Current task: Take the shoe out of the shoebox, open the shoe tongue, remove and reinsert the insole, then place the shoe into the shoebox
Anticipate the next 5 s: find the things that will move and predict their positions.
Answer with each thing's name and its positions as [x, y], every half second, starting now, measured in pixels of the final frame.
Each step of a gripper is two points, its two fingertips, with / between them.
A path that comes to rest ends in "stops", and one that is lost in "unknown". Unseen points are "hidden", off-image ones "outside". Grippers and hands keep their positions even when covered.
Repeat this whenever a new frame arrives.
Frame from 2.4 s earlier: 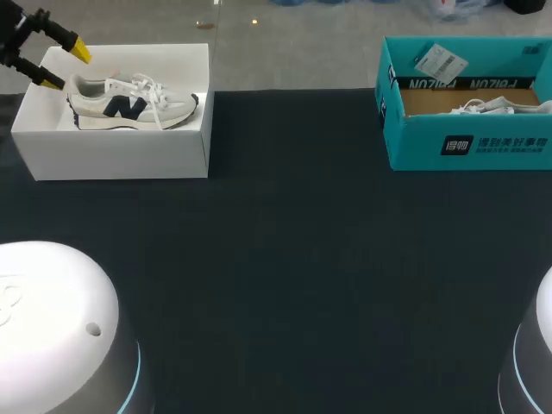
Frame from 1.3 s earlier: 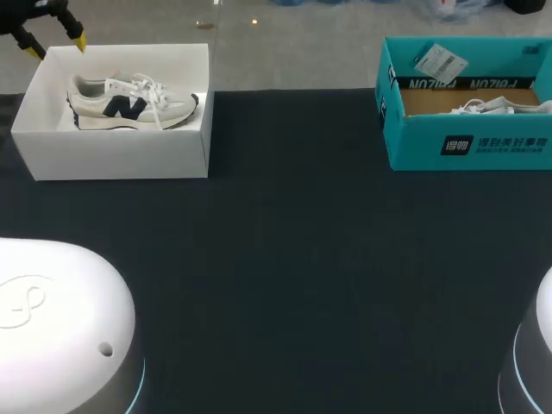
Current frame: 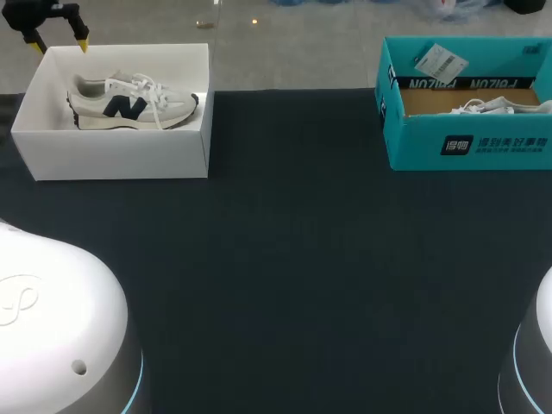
white sneaker with black logo: [130, 104] [130, 104] [130, 104] [130, 104] [130, 104] [130, 104] [130, 104] [131, 104] [130, 98] [128, 70] [118, 37]
robot's left gripper: [84, 50]/[47, 52] [86, 49]/[48, 49] [76, 61]/[55, 60] [76, 70]/[57, 69] [81, 84]/[62, 82] [84, 92]/[65, 91] [88, 102]/[67, 101] [81, 105]/[72, 105] [77, 96]/[71, 96] [74, 70]/[67, 70] [56, 36]/[49, 35]

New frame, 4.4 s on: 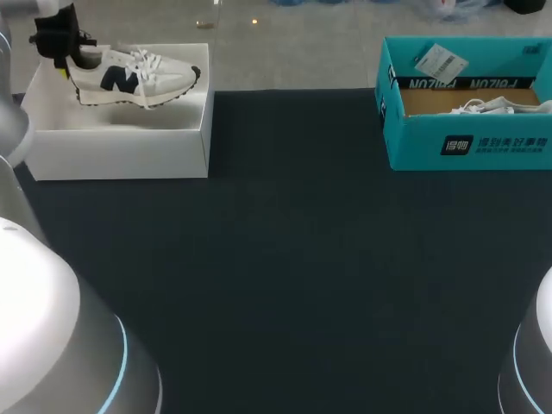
white sneaker with black logo: [131, 78] [121, 46] [110, 13] [97, 2] [93, 1] [93, 1] [109, 1] [139, 1] [157, 13] [177, 36] [181, 50]
robot's left gripper: [77, 78]/[70, 77] [61, 46]/[54, 45] [43, 5]/[36, 5] outside outside outside outside outside outside [101, 31]/[92, 29] [101, 35]/[91, 34]

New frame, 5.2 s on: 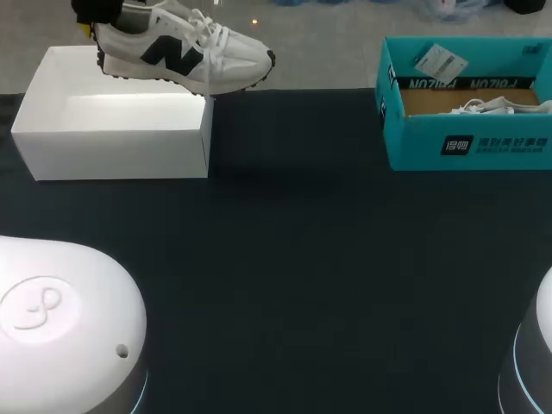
white sneaker with black logo: [181, 53] [208, 77] [233, 99] [254, 119] [275, 138] [279, 142] [282, 149] [296, 183] [309, 223] [316, 253] [317, 269]
robot's left gripper: [102, 37]/[93, 35] [123, 62]/[114, 60] [154, 88]/[145, 87] [183, 119]/[174, 118] [193, 130]/[184, 129] [193, 130]/[184, 129] [193, 133]/[184, 132] [214, 166]/[205, 164] [231, 203]/[222, 203] [241, 238]/[233, 237] [246, 252]/[238, 250]

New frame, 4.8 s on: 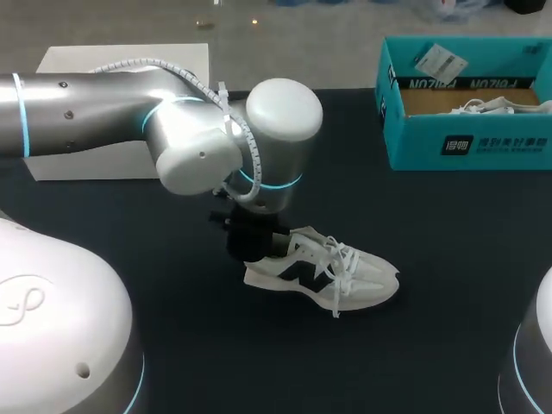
robot's left gripper: [245, 251]/[237, 250] [259, 250]/[236, 246] [272, 225]/[227, 225] [257, 191]/[210, 199] [247, 184]/[200, 196] [237, 180]/[196, 206] [228, 171]/[198, 210] [217, 186]/[202, 225] [226, 212]/[212, 248] [246, 226]/[232, 259] [256, 232]/[242, 263]

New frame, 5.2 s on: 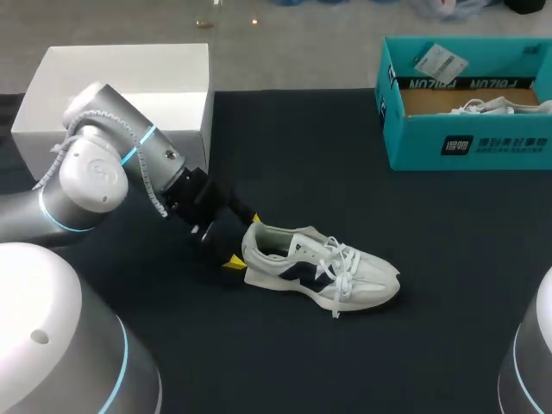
white sneaker with black logo: [317, 269] [317, 269] [319, 268] [316, 259] [310, 256] stops
robot's left gripper: [260, 235]/[244, 266] [269, 243]/[252, 274] [272, 247]/[259, 273] [266, 243]/[258, 271] [254, 245]/[251, 275] stops

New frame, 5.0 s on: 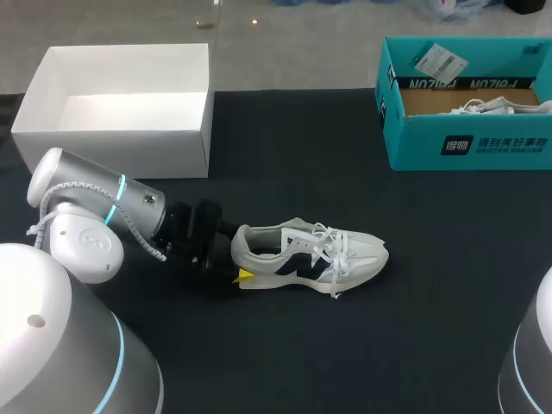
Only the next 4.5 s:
robot's right gripper: outside outside outside outside outside [518, 141]/outside [504, 153]/outside [472, 172]/[521, 176] [418, 205]/[467, 209] [399, 232]/[446, 231]

